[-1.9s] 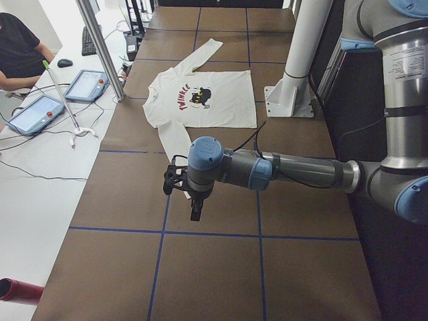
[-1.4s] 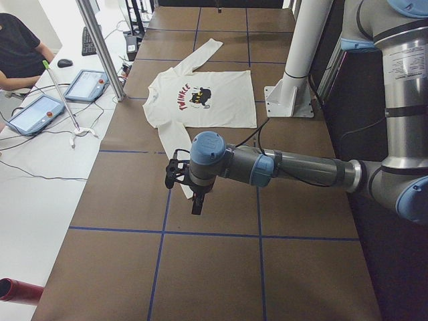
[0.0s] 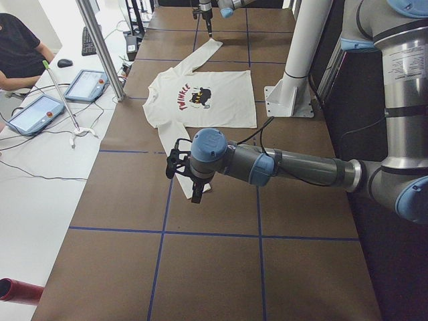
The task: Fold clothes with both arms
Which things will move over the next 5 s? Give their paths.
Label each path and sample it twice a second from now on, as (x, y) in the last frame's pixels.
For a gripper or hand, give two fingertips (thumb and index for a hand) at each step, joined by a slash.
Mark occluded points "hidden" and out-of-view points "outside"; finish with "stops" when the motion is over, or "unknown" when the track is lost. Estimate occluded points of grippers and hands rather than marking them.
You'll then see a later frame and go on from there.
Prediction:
robot's left gripper: (196, 197)/(201, 173) (195, 196)/(200, 173) (195, 195)/(200, 172) (195, 194)/(200, 170) (195, 192)/(200, 169) (194, 190)/(200, 166) (193, 189)/(199, 165) (190, 185)/(197, 162) (189, 184)/(197, 161) (193, 174)/(200, 153) (195, 176)/(198, 158)
robot's right gripper: (211, 37)/(210, 33) (211, 38)/(211, 35) (212, 40)/(212, 37) (213, 40)/(213, 39) (210, 37)/(210, 37) (207, 46)/(207, 46) (200, 78)/(200, 78) (203, 111)/(203, 111) (198, 118)/(198, 118) (192, 117)/(196, 112) (198, 84)/(203, 79)

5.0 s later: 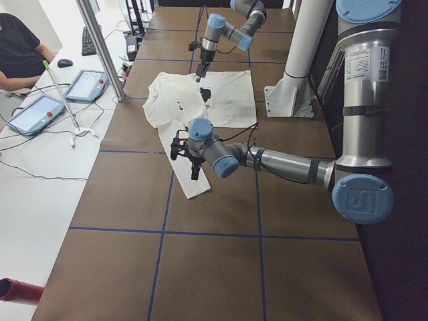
cream long-sleeve shirt: (197, 110) (197, 110) (197, 110) (197, 110) (197, 110) (197, 109) (198, 106) (198, 101) stops
robot's left gripper: (195, 176)/(198, 158) (189, 189)/(190, 174) (187, 198)/(188, 185) (188, 200)/(189, 189) (189, 197)/(189, 194) (188, 185)/(188, 185) (185, 129)/(185, 129) (189, 73)/(189, 73) (200, 61)/(200, 61) (205, 62)/(205, 60) (201, 69)/(199, 55)
robot's right gripper: (198, 84)/(203, 79) (197, 54)/(201, 50) (199, 49)/(202, 44) (198, 48)/(201, 44) (198, 48)/(201, 44) (199, 48)/(202, 43) (202, 44)/(204, 39) (206, 32)/(206, 26) (211, 25)/(210, 20) (212, 26)/(211, 20) (211, 37)/(213, 32)

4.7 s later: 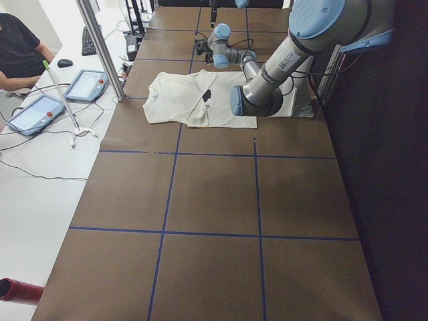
robot's left gripper: (204, 62)/(202, 54) (203, 75)/(202, 61) (201, 83)/(202, 69) (201, 84)/(202, 70) (201, 85)/(202, 71) (201, 85)/(202, 71) (202, 85)/(202, 71) (208, 96)/(206, 82) (228, 113)/(224, 102) (245, 122)/(240, 113) (252, 128)/(247, 120)
robot's right gripper: (212, 27)/(211, 22) (215, 48)/(218, 44) (234, 68)/(238, 64) (239, 72)/(243, 68) (243, 73)/(247, 69) (246, 74)/(248, 71) (248, 72)/(249, 72) (248, 70)/(248, 70) stops

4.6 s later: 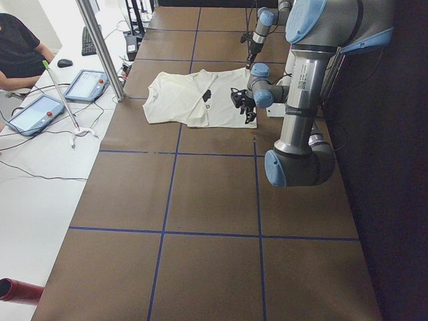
cream long-sleeve shirt: (201, 98) (201, 98) (201, 98) (201, 98) (204, 98) (207, 98) (202, 100) (195, 102) (191, 102) (187, 102) (187, 102)
robot's left gripper: (246, 123)/(241, 114) (253, 128)/(248, 120) (256, 129)/(252, 122) (256, 129)/(253, 124) (255, 127)/(255, 126) (260, 118)/(260, 118) (264, 109)/(264, 109) (222, 105)/(221, 105) (192, 113)/(192, 113) (178, 122)/(178, 122) (172, 124)/(172, 124)
robot's right gripper: (247, 69)/(247, 69) (247, 69)/(247, 69) (247, 69)/(247, 68) (247, 69)/(247, 68) (247, 68)/(247, 68) (248, 65)/(248, 65) (252, 58)/(252, 58) (223, 60)/(223, 60) (192, 62)/(192, 62) (178, 67)/(178, 67) (174, 70)/(175, 70)

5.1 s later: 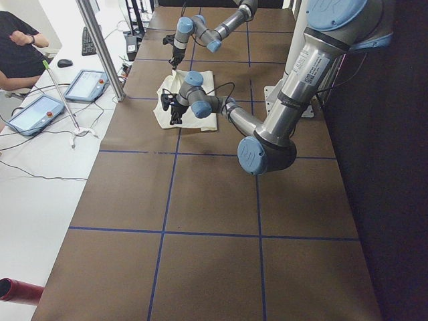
cream long-sleeve shirt: (187, 102) (187, 102) (187, 102) (187, 102) (187, 102) (187, 102) (187, 102) (197, 97) (208, 91) (219, 87) (229, 84)
person's hand: (15, 32)/(10, 36) (4, 24)/(1, 26) outside outside outside outside outside outside outside outside outside
robot's left gripper: (172, 124)/(172, 124) (171, 126)/(171, 126) (172, 128)/(171, 122) (175, 121)/(174, 111) (175, 119)/(173, 108) (173, 115)/(171, 104) (172, 116)/(171, 105) (173, 118)/(171, 107) (173, 119)/(171, 108) (175, 111)/(174, 101) (190, 101)/(187, 90)
robot's right gripper: (174, 70)/(174, 70) (174, 70)/(174, 70) (172, 70)/(177, 67) (193, 68)/(200, 65) (202, 72)/(210, 70) (205, 72)/(213, 70) (208, 74)/(215, 72) (211, 74)/(212, 74) (220, 67)/(220, 66) (261, 57)/(261, 56) (262, 54)/(266, 51)

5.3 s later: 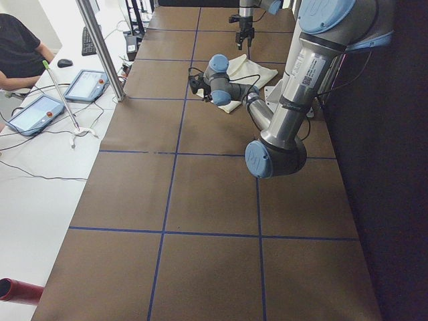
cream long-sleeve shirt: (234, 83) (234, 83) (234, 83) (234, 83) (233, 83) (227, 86) (215, 90) (203, 95) (199, 96) stops
robot's left gripper: (204, 100)/(200, 89) (229, 107)/(224, 99) (235, 111)/(231, 105) (233, 111)/(229, 105) (231, 112)/(229, 108) (215, 110)/(215, 109) (181, 108)/(181, 108) (158, 98)/(158, 98) (172, 97)/(170, 88) (178, 97)/(176, 86) (178, 96)/(176, 85)
robot's right gripper: (240, 50)/(249, 47) (220, 45)/(229, 43) (219, 44)/(228, 42) (218, 44)/(228, 43) (218, 45)/(228, 43) (218, 45)/(228, 44) (216, 46)/(225, 45) (215, 51)/(225, 50) (218, 69)/(226, 66) (227, 83)/(230, 75) (229, 87)/(230, 78)

